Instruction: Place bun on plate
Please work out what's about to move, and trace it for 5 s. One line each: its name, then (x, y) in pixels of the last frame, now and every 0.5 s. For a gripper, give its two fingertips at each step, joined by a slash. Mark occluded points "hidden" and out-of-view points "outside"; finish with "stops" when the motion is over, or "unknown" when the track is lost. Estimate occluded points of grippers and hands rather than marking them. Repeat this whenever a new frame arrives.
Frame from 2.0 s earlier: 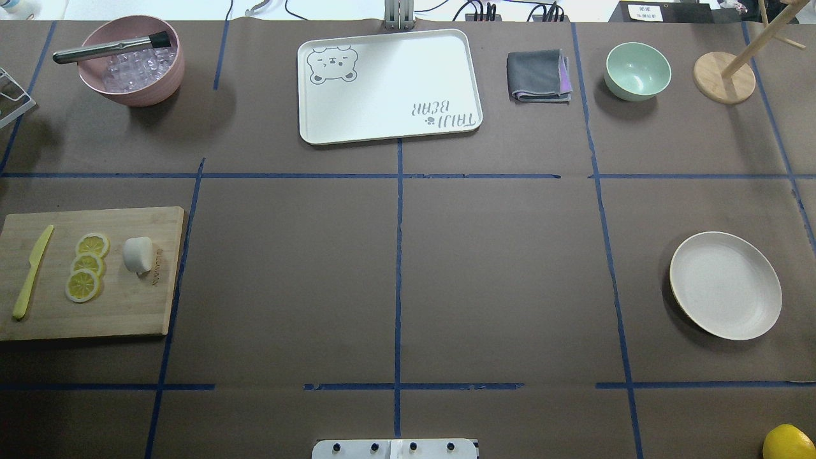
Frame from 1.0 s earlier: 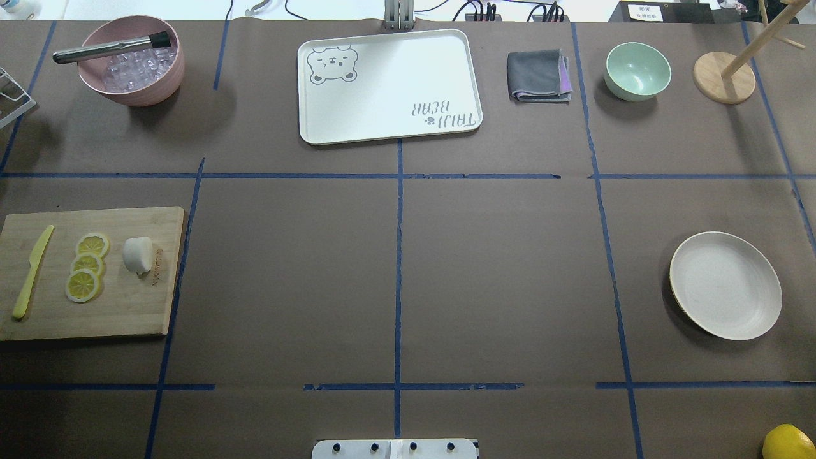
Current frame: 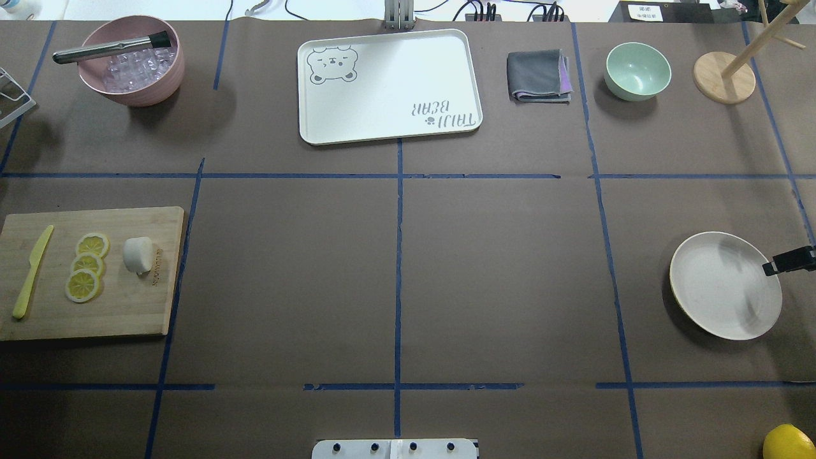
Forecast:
round white plate: (726, 286) (726, 286) (715, 282) (658, 253) (526, 225) (408, 227) (383, 244) stops
robot's right gripper: (765, 270)/(803, 266) (757, 282)/(791, 277) (762, 278)/(766, 278) (710, 246)/(712, 246) (572, 216)/(573, 216) (457, 231)/(459, 231) (427, 247)/(439, 249) (457, 202)/(499, 212) (594, 126)/(641, 124) (774, 117)/outside outside

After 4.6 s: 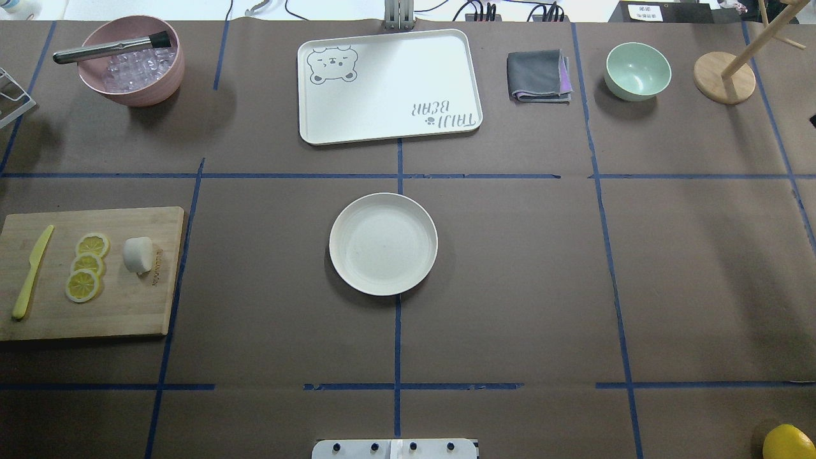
white steamed bun: (138, 255) (138, 255) (138, 255) (138, 255) (138, 255) (144, 252) (156, 245) (216, 228) (335, 241) (378, 249) (381, 253)
robot's left gripper: outside outside outside (47, 222)/(95, 223) (105, 256)/(152, 257) (123, 260)/(160, 261) (146, 257)/(157, 258) (215, 233)/(225, 233) (343, 245)/(354, 244) (374, 257)/(394, 256) (356, 245)/(404, 244)
robot's right gripper: (815, 128)/outside outside outside stops

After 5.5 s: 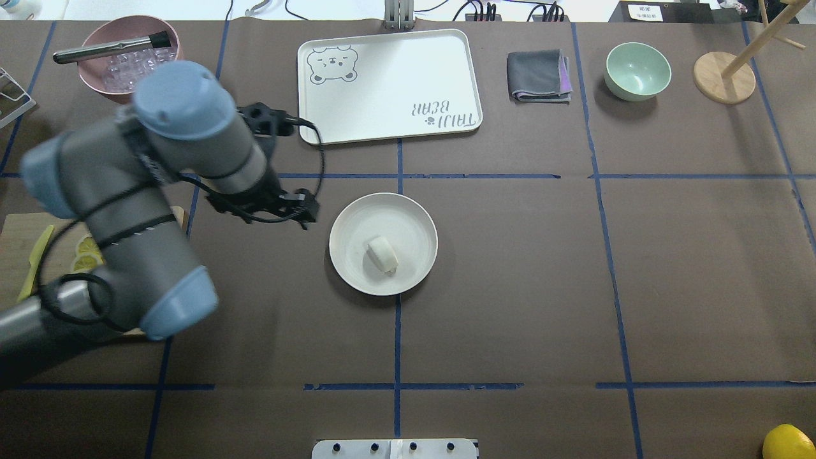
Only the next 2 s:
robot's left gripper: (261, 220)/(312, 225) (49, 178)/(97, 193) outside outside outside

